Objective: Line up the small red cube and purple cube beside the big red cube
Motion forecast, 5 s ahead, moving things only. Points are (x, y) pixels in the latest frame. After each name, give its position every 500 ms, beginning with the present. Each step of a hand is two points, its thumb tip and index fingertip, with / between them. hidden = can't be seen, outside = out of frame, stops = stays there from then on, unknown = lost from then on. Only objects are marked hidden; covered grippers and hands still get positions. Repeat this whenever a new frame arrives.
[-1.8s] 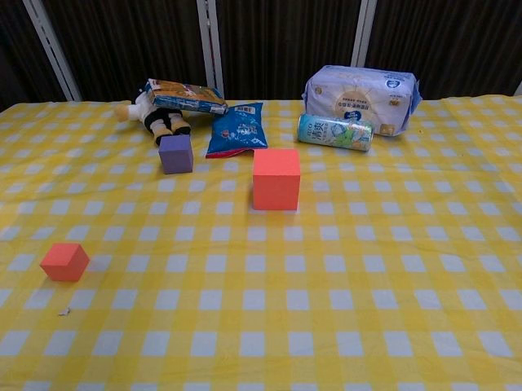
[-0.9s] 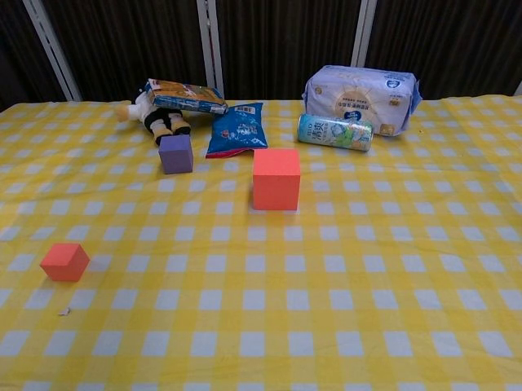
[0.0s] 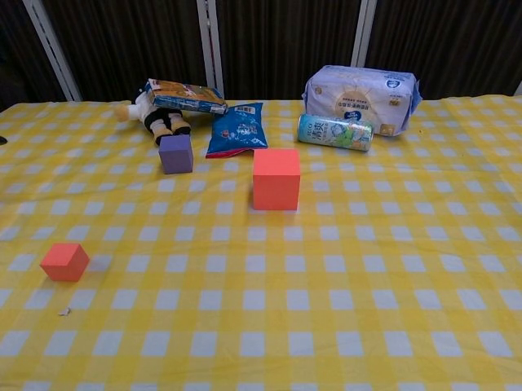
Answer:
purple cube: (176, 154) (176, 154) (176, 154) (176, 154) (175, 156) (193, 157) (213, 167) (223, 179) (227, 180) (232, 182) (234, 184)
five-fingered robot hand: (6, 141)/(7, 79) (127, 130)/(126, 77) (165, 147)/(169, 117) (175, 154)/(180, 133) (175, 161)/(179, 135) (191, 163)/(197, 136) (211, 172)/(219, 144) (220, 184)/(230, 155) (224, 186)/(233, 157) (230, 188)/(239, 158) (216, 188)/(230, 155)

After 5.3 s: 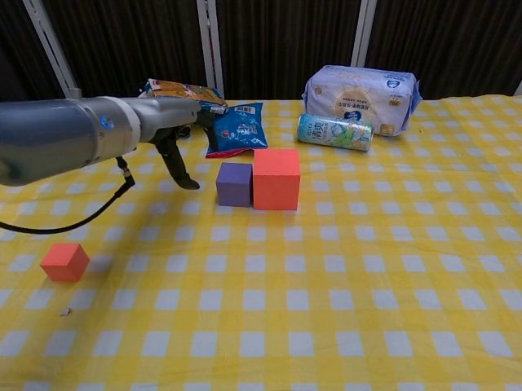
small red cube: (65, 262) (65, 262) (65, 262) (66, 261) (73, 245) (110, 187) (173, 177) (196, 182) (205, 184) (209, 187) (209, 187)
five-fingered robot hand: (197, 187)/(214, 150) (84, 225)/(108, 187) (40, 273)/(67, 233) (46, 276)/(67, 241) (56, 257)/(70, 226) (97, 198)/(105, 170) (162, 186)/(167, 161) (186, 190)/(191, 166) (195, 192)/(200, 168) (198, 195)/(206, 170) (182, 196)/(194, 176)

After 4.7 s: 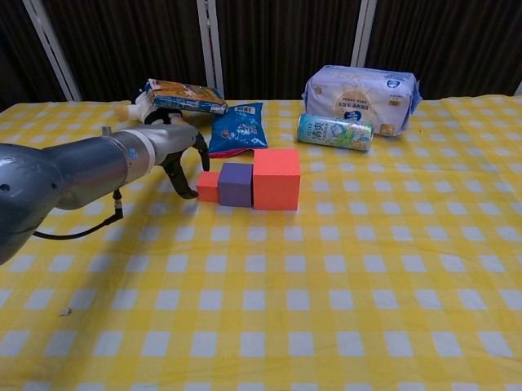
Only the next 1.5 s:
five-fingered robot hand: (197, 195)/(206, 169) (172, 197)/(185, 181) (176, 200)/(189, 188) (190, 203)/(204, 190)

